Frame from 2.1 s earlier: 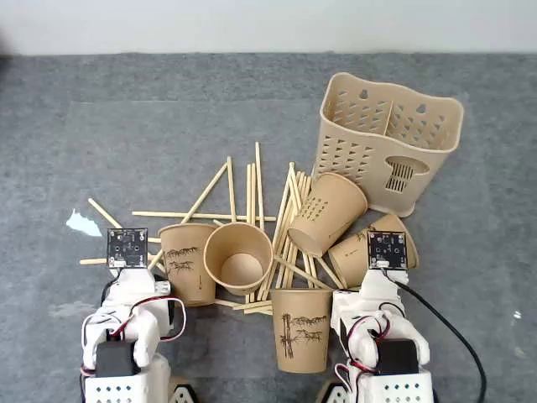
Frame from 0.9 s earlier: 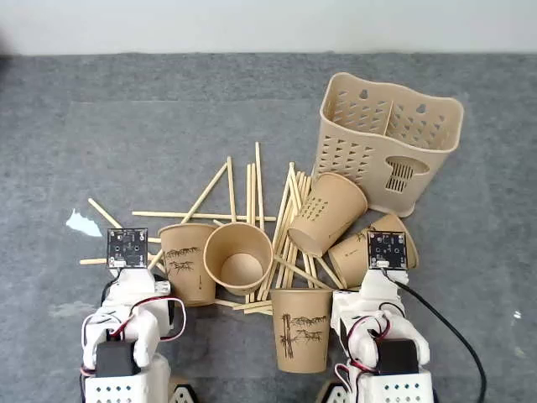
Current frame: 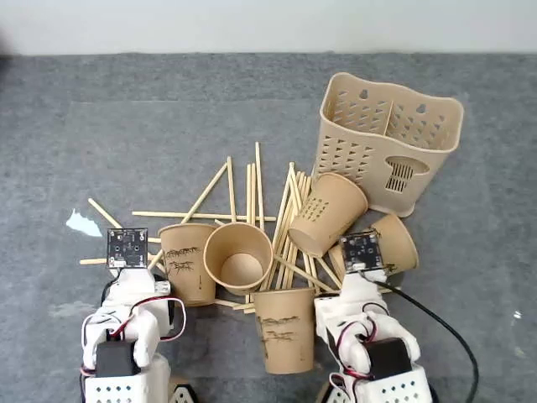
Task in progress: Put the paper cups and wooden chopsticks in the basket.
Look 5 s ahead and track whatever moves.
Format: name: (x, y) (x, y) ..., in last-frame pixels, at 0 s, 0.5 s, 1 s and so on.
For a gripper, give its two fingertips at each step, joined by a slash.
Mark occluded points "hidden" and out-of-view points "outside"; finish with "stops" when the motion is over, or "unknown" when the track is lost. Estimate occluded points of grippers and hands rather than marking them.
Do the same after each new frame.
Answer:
brown paper cup: (238, 259) (238, 259) (238, 259) (238, 259) (237, 259) (235, 265) (232, 270) (293, 212) (371, 137) (421, 115) (433, 123)
brown paper cup: (189, 264) (189, 264) (189, 264) (189, 264) (189, 264) (187, 262) (185, 261) (187, 260) (191, 260) (201, 259) (220, 257)
brown paper cup: (286, 330) (284, 330) (290, 329) (294, 329) (291, 330) (294, 333) (298, 336) stops
right gripper: (341, 293)/(350, 291) (336, 293)/(346, 291) (326, 264)/(335, 263) (315, 228)/(333, 224) (294, 223)/(326, 215) (279, 242)/(301, 235) (263, 261)/(277, 254) (329, 204)/(340, 201) (415, 129)/(425, 129) (454, 116)/(463, 118) (456, 139)/(464, 141)

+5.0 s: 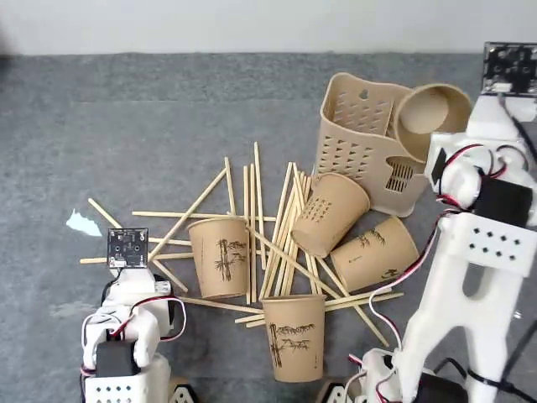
brown paper cup: (433, 123) (432, 123) (436, 110) (425, 118) (412, 107) (427, 107) (437, 111) (427, 108) (421, 113) (419, 128) (419, 128)
right gripper: (456, 139)/(464, 141) (456, 138)/(465, 139) (453, 131)/(461, 133) (446, 138)/(455, 140) (442, 136)/(452, 138) (450, 137)/(460, 139) (457, 139)/(467, 141) (449, 134)/(459, 136) (444, 133)/(460, 137) (442, 139)/(474, 145) (411, 195)/(449, 200)

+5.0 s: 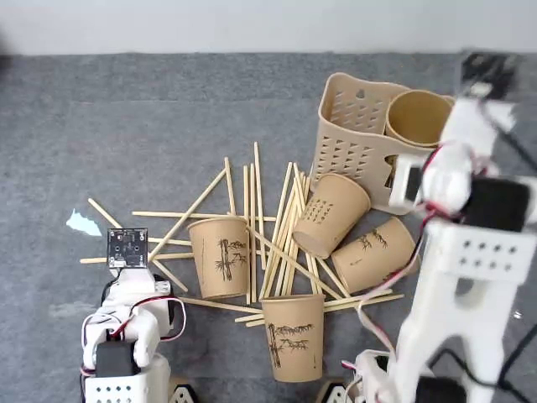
brown paper cup: (378, 254) (378, 254) (378, 254) (376, 255) (368, 255) (356, 244) (375, 216) (391, 200) (403, 219) (407, 231) (406, 230)
brown paper cup: (331, 215) (331, 215) (331, 215) (331, 215) (325, 213) (312, 214) (325, 241) (341, 282) (349, 302) (352, 306) (352, 306)
brown paper cup: (295, 338) (295, 338) (295, 338) (295, 338) (292, 338) (273, 342) (221, 354) (204, 362) stops
wooden chopstick: (285, 257) (285, 257) (285, 257) (285, 257) (285, 257) (283, 260) (286, 256) (288, 250) (315, 243) (331, 241) (330, 240)
wooden chopstick: (313, 306) (313, 306) (313, 306) (313, 306) (312, 310) (312, 320) (313, 326) (313, 327) (292, 340) (279, 352) (281, 360)
wooden chopstick: (325, 310) (325, 310) (325, 310) (324, 310) (322, 317) (316, 332) (316, 332) (316, 332) (312, 351) (311, 367) (314, 374)
wooden chopstick: (222, 305) (222, 305) (222, 305) (222, 305) (222, 306) (222, 308) (224, 313) (225, 314) stops
right gripper: (411, 195)/(449, 200) (394, 246)/(428, 249) (396, 251)/(425, 255) (397, 246)/(422, 250) (392, 249)/(404, 250) (388, 239)/(398, 238) (392, 218)/(402, 216) (412, 172)/(422, 171) (426, 125)/(436, 124) (425, 148)/(441, 149) (421, 212)/(446, 216)

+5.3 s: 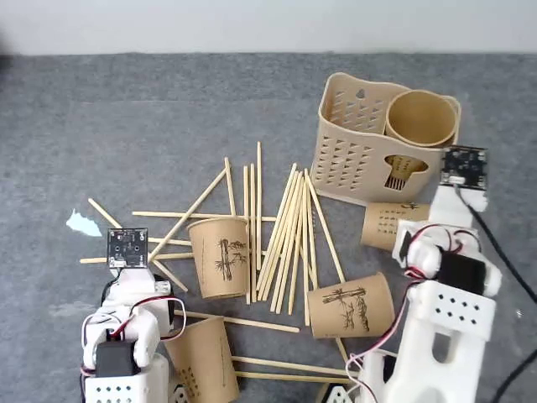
brown paper cup: (406, 230) (406, 232) (418, 230) (446, 224) (475, 218) (465, 179) (455, 140) (445, 101) (433, 102) (424, 116) (422, 119)
right gripper: (418, 250)/(449, 257) (422, 250)/(442, 255) (429, 247)/(442, 250) (440, 237)/(452, 240) (451, 228)/(461, 229) (454, 187)/(464, 187) (456, 146)/(466, 145) (458, 105)/(468, 102) (440, 115)/(474, 100) (423, 150)/(471, 138) (401, 226)/(447, 223)

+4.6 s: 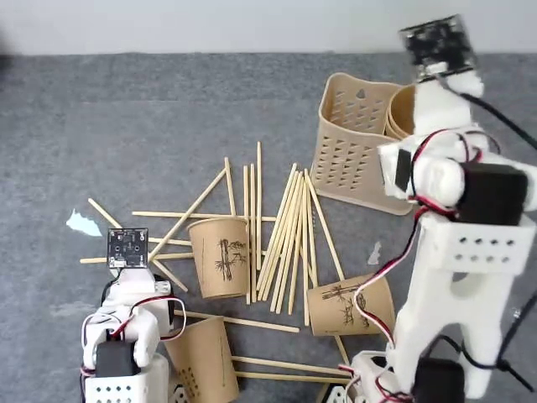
brown paper cup: (352, 305) (352, 305) (352, 305) (351, 305) (347, 303) (349, 273) (357, 217) (374, 136) (443, 107) (454, 93) (460, 85)
right gripper: (420, 158)/(470, 148) (396, 243)/(441, 242) (380, 288)/(413, 287) (374, 301)/(400, 300) (373, 299)/(387, 298) (378, 267)/(389, 265) (389, 214)/(399, 212) (408, 144)/(418, 142) (468, 92)/(478, 90) (478, 89)/(489, 86) (483, 89)/(494, 85)

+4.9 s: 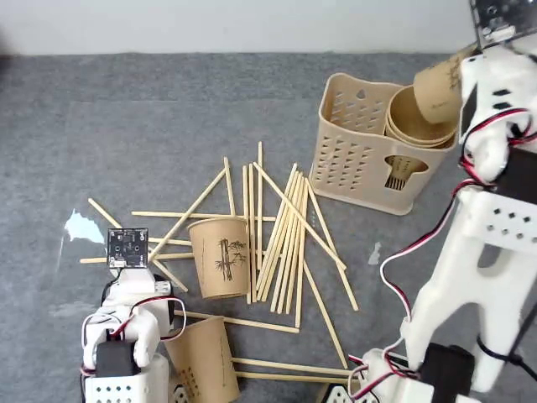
brown paper cup: (463, 82) (449, 94) (434, 106) (425, 113) stops
brown paper cup: (220, 257) (220, 257) (220, 257) (220, 257) (220, 257) (220, 257) (221, 259) (225, 266) (228, 272) (248, 265) (271, 254)
right gripper: (487, 86)/(497, 83) (467, 102)/(484, 92) (447, 118)/(471, 102) (417, 144)/(451, 124) (354, 191)/(395, 174) (277, 233)/(309, 215) (239, 243)/(262, 227) (234, 247)/(251, 235) (228, 251)/(239, 243) (241, 242)/(251, 234) (258, 229)/(269, 221)

